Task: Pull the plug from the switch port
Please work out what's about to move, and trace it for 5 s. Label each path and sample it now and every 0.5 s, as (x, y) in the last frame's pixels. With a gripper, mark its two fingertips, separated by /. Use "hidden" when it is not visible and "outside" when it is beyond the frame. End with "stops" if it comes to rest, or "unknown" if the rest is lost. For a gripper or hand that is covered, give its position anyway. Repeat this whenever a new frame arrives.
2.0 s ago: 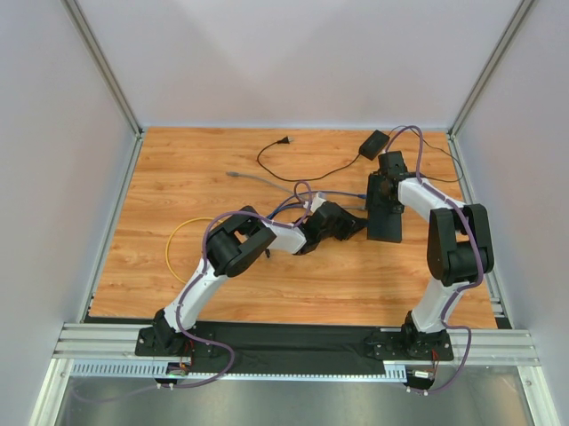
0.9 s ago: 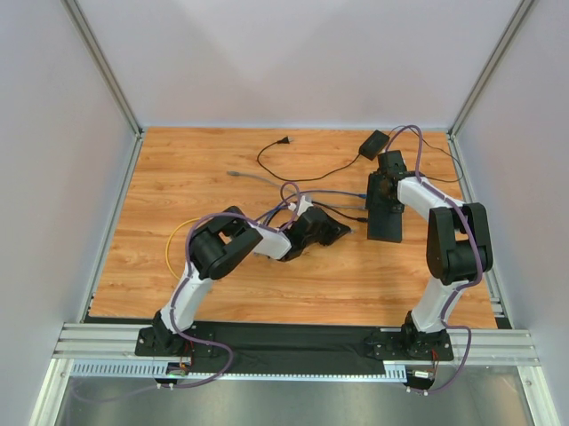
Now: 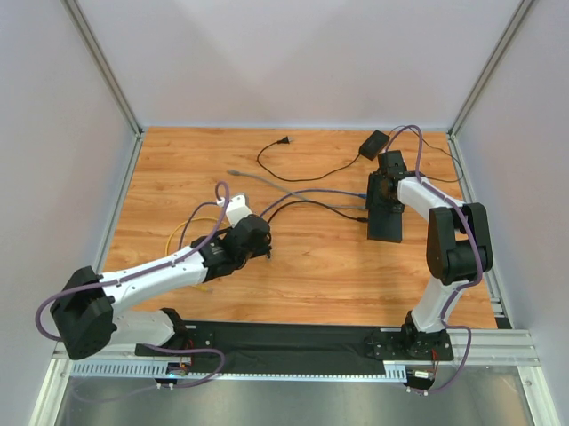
blue ethernet cable: (211, 218) (190, 218) (196, 220) stops
robot's left gripper: (265, 239)/(266, 239) (238, 238)/(240, 237) (238, 235)/(246, 231) (306, 198)/(315, 196) (343, 213)/(350, 210) (358, 219)/(366, 215) (364, 224)/(371, 218) (363, 226)/(369, 220) (360, 223)/(366, 217) stops

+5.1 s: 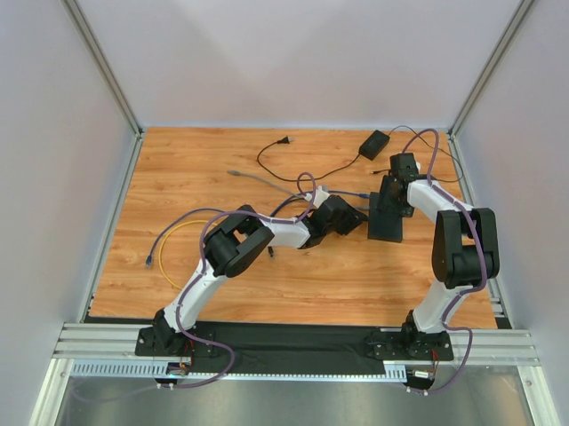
black network switch: (385, 217) (387, 217) (387, 217) (387, 216) (387, 216) (388, 216) (388, 216) (380, 214) (373, 212) stops
black ethernet cable: (305, 211) (306, 209) (306, 209) (306, 209) (306, 209) (306, 209) (306, 209) (299, 209) (293, 209) stops
grey ethernet cable: (296, 193) (298, 193) (298, 193) (298, 193) (298, 193) (298, 193) (298, 193) (290, 193) (283, 193) stops
blue ethernet cable: (302, 201) (304, 201) (304, 201) (304, 201) (304, 201) (304, 201) (304, 201) (297, 201) (291, 201) stops
robot's left gripper: (361, 221)/(365, 216) (363, 221)/(368, 215) (363, 221)/(368, 216) (364, 220)/(366, 218) (363, 221)/(368, 216) (364, 223)/(370, 216) (351, 228)/(358, 222) (346, 230)/(352, 224) (341, 230)/(348, 224) (343, 224)/(349, 218) (339, 227)/(345, 221)
robot's right gripper: (383, 211)/(399, 215) (383, 210)/(399, 215) (383, 210)/(399, 214) (382, 209)/(398, 213) (381, 208)/(398, 212) (380, 208)/(395, 211) (374, 205)/(388, 209) (372, 203)/(385, 208) (359, 204)/(370, 209) (361, 206)/(373, 211) (362, 212)/(372, 217)

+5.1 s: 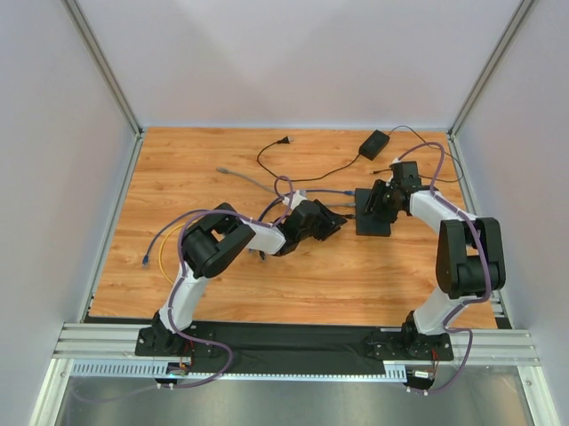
black network switch: (373, 212) (373, 212) (373, 212) (373, 212) (373, 213) (373, 213) (372, 221) (372, 228) stops
robot's left gripper: (340, 226)/(345, 220) (341, 223)/(346, 217) (341, 227)/(347, 221) (338, 230)/(344, 224) (338, 229)/(344, 223) (338, 229)/(344, 223) (340, 230)/(346, 224) (348, 237)/(354, 231) (348, 232)/(353, 225) stops
robot's right gripper: (363, 213)/(373, 218) (371, 200)/(385, 204) (367, 177)/(382, 180) (367, 185)/(381, 188) (367, 184)/(381, 187) (365, 185)/(379, 188) (373, 200)/(388, 204) (374, 210)/(389, 214) (369, 217)/(382, 220) stops

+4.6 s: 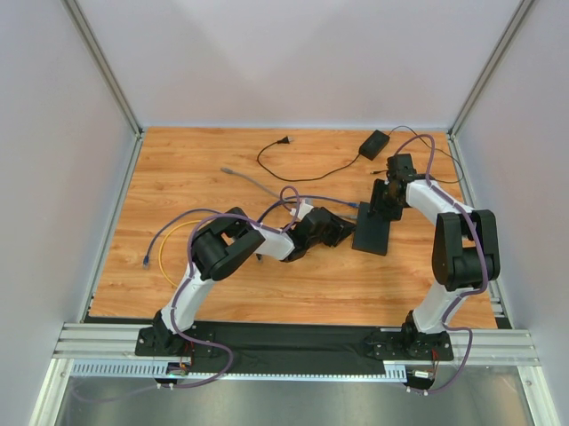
black ethernet cable: (290, 214) (290, 214) (290, 214) (290, 214) (287, 210) (280, 195) (271, 169) (225, 183) (192, 207) (199, 217) (200, 216)
robot's left gripper: (350, 232)/(354, 225) (351, 230)/(352, 227) (351, 229)/(352, 227) (351, 228)/(351, 227) (344, 226)/(344, 225) (334, 222)/(334, 222) (307, 213)/(308, 212) (242, 222)/(243, 222) (222, 250)/(223, 249) (230, 249)/(237, 245) (255, 219)/(265, 215)
robot's right gripper: (369, 216)/(382, 219) (368, 215)/(381, 218) (362, 220)/(379, 221) (357, 219)/(375, 219) stops

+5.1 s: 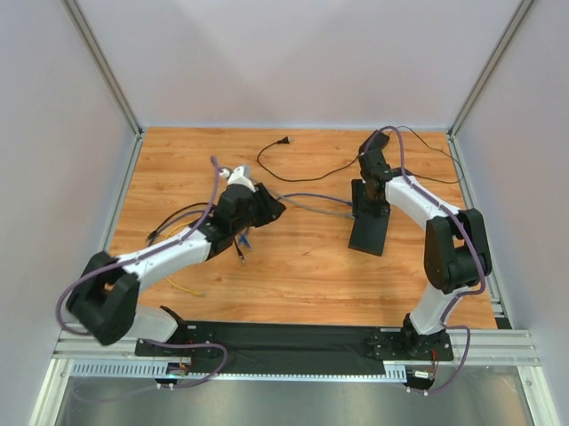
grey ethernet cable: (284, 196) (284, 196) (284, 196) (284, 196) (284, 196) (285, 194) (285, 193) (286, 193) (286, 191) (286, 188) (269, 193)
robot's left gripper: (274, 210)/(284, 207) (335, 206)/(341, 203) (342, 214)/(349, 211) (344, 219)/(350, 215) (347, 219)/(354, 214) (351, 218)/(357, 212) (349, 218)/(353, 211) (350, 217)/(352, 214) (349, 215)/(350, 214) (345, 215)/(346, 214) (331, 216)/(332, 215)
robot's right gripper: (358, 216)/(375, 216) (374, 213)/(390, 216) (372, 216)/(388, 219) (372, 214)/(387, 216) (371, 214)/(386, 216) (371, 213)/(386, 215) stops

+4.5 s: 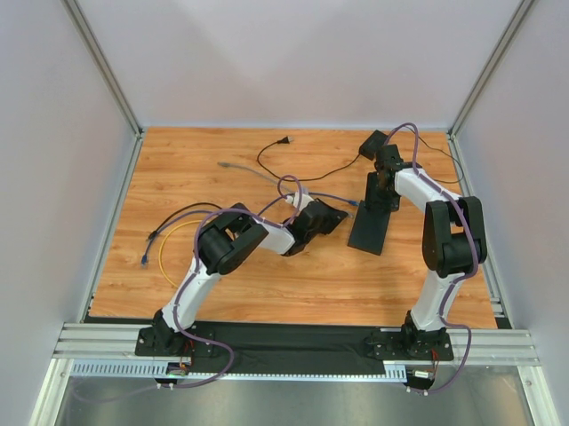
grey ethernet cable: (286, 188) (267, 193) (248, 198) (234, 203) (229, 208) stops
robot's left gripper: (343, 215)/(345, 213) (328, 216)/(329, 216) (280, 220)/(281, 220) (215, 251)/(217, 250) (213, 256)/(228, 250) (296, 199)/(307, 197) (326, 160)/(346, 161) (323, 192)/(337, 185) (338, 203)/(353, 191) (342, 209)/(353, 196) (348, 207)/(357, 196)

